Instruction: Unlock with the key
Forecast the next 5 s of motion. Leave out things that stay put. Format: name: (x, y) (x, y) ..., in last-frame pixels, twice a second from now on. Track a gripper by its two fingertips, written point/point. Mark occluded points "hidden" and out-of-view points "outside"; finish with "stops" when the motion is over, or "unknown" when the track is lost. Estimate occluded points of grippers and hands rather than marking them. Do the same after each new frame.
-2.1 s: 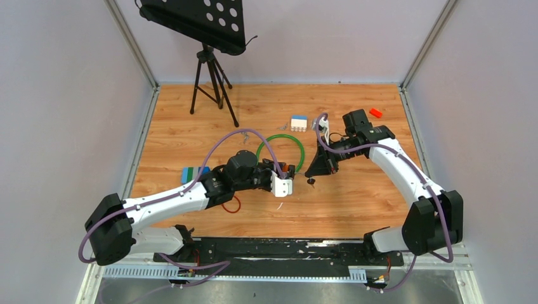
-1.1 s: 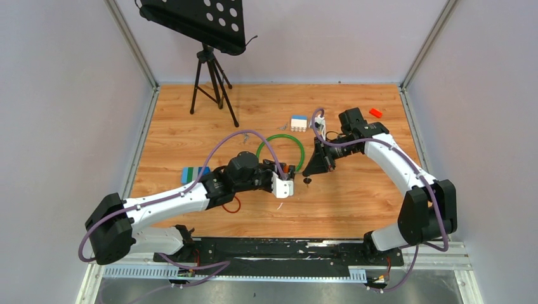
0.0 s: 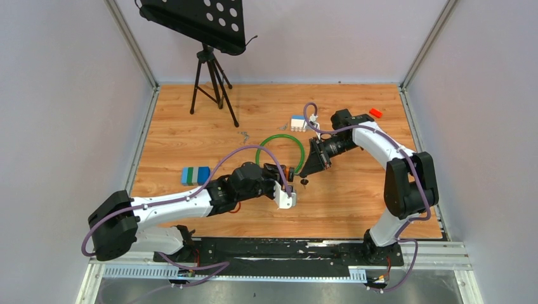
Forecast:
orange padlock: (285, 173) (284, 172) (283, 172) (281, 171) (280, 169) (276, 167) (275, 167) (279, 171) (285, 176) stops
black-headed keys: (303, 180) (302, 178) (298, 178) (295, 177) (293, 175) (290, 173) (288, 173) (292, 177) (298, 183) (298, 186) (299, 181)
robot's left gripper: (285, 168)/(285, 179) (284, 166)/(285, 177) (283, 166)/(283, 176) (281, 167)/(281, 177) (279, 165)/(280, 175) (275, 162)/(275, 171) (273, 163)/(274, 170) (278, 165)/(278, 172) (284, 173)/(284, 182) stops
robot's right gripper: (301, 175)/(301, 174) (298, 172)/(298, 172) (293, 171)/(294, 170) (290, 172)/(290, 171) (289, 171)/(290, 170) (285, 167)/(285, 167) (283, 167)/(283, 167) (286, 172)/(286, 169) (291, 178)/(292, 162) (286, 183)/(288, 171) (285, 181)/(286, 178)

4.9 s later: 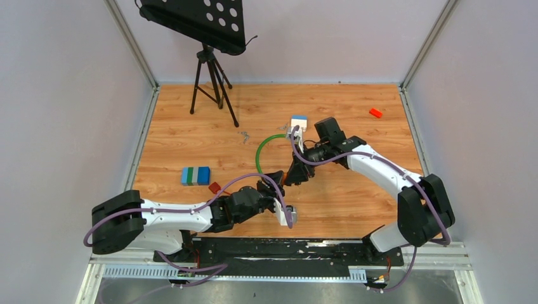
orange padlock: (284, 179) (291, 166) (299, 170) (300, 170) (302, 170) (300, 169) (300, 166) (313, 159) (329, 155) (338, 155) (335, 159)
black-headed keys: (297, 184) (305, 172) (313, 178) (315, 177) (318, 179) (316, 176) (316, 173) (326, 168) (338, 165) (346, 166) (343, 170)
robot's left gripper: (283, 173)/(283, 182) (280, 160)/(284, 182) (283, 140)/(288, 164) (289, 163)/(288, 179) (293, 163)/(293, 171) (287, 163)/(287, 168) (285, 150)/(288, 161) (274, 148)/(278, 167) (270, 146)/(276, 166) (269, 146)/(275, 165) (271, 141)/(278, 161)
robot's right gripper: (285, 181)/(285, 178) (295, 170)/(296, 166) (303, 173)/(304, 169) (303, 175)/(304, 170) (302, 175)/(303, 170) (300, 175)/(300, 172) (301, 171)/(301, 169) (319, 157)/(322, 155) (337, 155)/(341, 153) (337, 160)/(341, 159) (334, 164)/(338, 163)

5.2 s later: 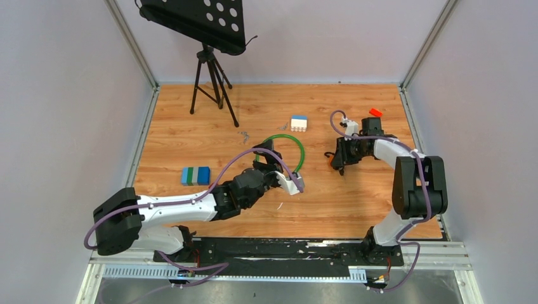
orange padlock: (334, 160) (332, 152) (333, 147) stops
black-headed keys: (341, 170) (340, 163) (343, 158) (347, 153) stops
robot's left gripper: (272, 141)/(279, 161) (273, 142)/(280, 164) (270, 142)/(277, 164) (265, 140)/(274, 161) (247, 133)/(261, 153) (234, 124)/(251, 143) (232, 137)/(249, 155) (237, 147)/(250, 167) (255, 162)/(261, 183) (252, 160)/(259, 180) (266, 167)/(271, 189)
robot's right gripper: (332, 164)/(336, 163) (332, 156)/(335, 157) (334, 151)/(337, 152) (339, 142)/(346, 145) (347, 136)/(363, 135) (354, 121)/(375, 115) (353, 124)/(374, 119) (337, 140)/(354, 131) stops

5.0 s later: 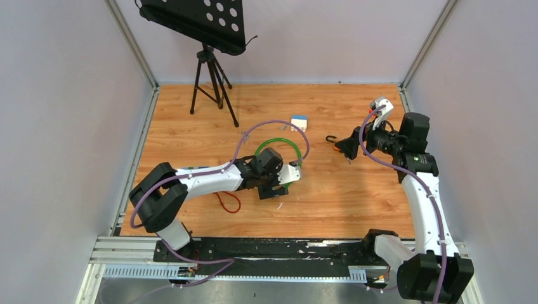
small silver keys: (245, 137) (245, 137) hidden (245, 137) (245, 137) (245, 138) (242, 142) (249, 148) (262, 154) (270, 160) (276, 166)
robot's left gripper: (266, 168)/(271, 190) (248, 132)/(263, 149) (241, 132)/(259, 140) (239, 132)/(253, 136) (241, 132)/(249, 134) (244, 132)/(247, 133) (246, 135)/(246, 135) (250, 145)/(250, 145) (262, 146)/(262, 146) (277, 160)/(277, 160) (277, 162)/(277, 162)
robot's right gripper: (336, 143)/(353, 131) (336, 143)/(353, 132) (335, 144)/(351, 133) (334, 145)/(351, 135) (334, 145)/(351, 135) (334, 145)/(350, 135) (334, 146)/(349, 136) (326, 153)/(338, 140) (294, 172)/(298, 150) (278, 178)/(280, 157) (276, 170)/(277, 160)

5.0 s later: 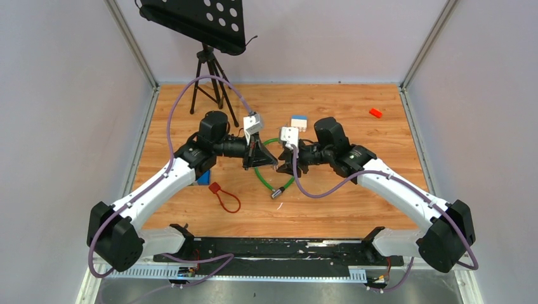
small silver keys: (276, 166) (277, 166) (276, 164) (276, 164) (280, 163) (282, 160) (285, 158) (286, 158) (287, 158) (288, 160) (285, 164)
robot's left gripper: (277, 162)/(277, 162) (277, 162)/(277, 162) (277, 160)/(277, 160) (276, 159)/(276, 159) (270, 153)/(274, 170) (279, 151)/(282, 175) (286, 160)/(287, 167) (286, 160)/(287, 167) (287, 164)/(287, 165) (285, 163)/(285, 163) (277, 166)/(277, 166)
robot's right gripper: (276, 170)/(277, 160) (274, 174)/(274, 163) (274, 170)/(274, 168) (277, 165)/(278, 164) (281, 164)/(282, 163) (284, 160)/(284, 159) (286, 158)/(286, 157) (288, 159)/(288, 158) (288, 159)/(288, 158) (293, 160)/(293, 160) (297, 169)/(297, 168)

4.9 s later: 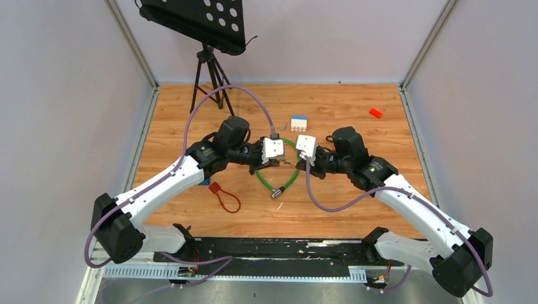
small silver keys: (286, 163) (280, 167) (280, 172) (280, 174) (281, 174) (282, 174) (281, 176) (280, 176) (280, 177) (280, 177) (290, 172)
robot's left gripper: (279, 165)/(279, 165) (276, 170)/(276, 170) (278, 174)/(278, 174) (278, 174)/(278, 174) (277, 174)/(277, 174) (276, 173)/(276, 173) (275, 174)/(275, 174) (275, 175)/(275, 175) (275, 175)/(275, 175) (275, 175)/(275, 175) (272, 159)/(273, 181)
robot's right gripper: (296, 167)/(296, 165) (295, 175)/(296, 167) (282, 170)/(283, 160) (279, 170)/(279, 166) (279, 168)/(279, 167) (279, 168)/(279, 167) (280, 171)/(280, 169) (280, 171)/(280, 170) (279, 173)/(279, 170) (279, 171)/(279, 171) (294, 164)/(294, 164)

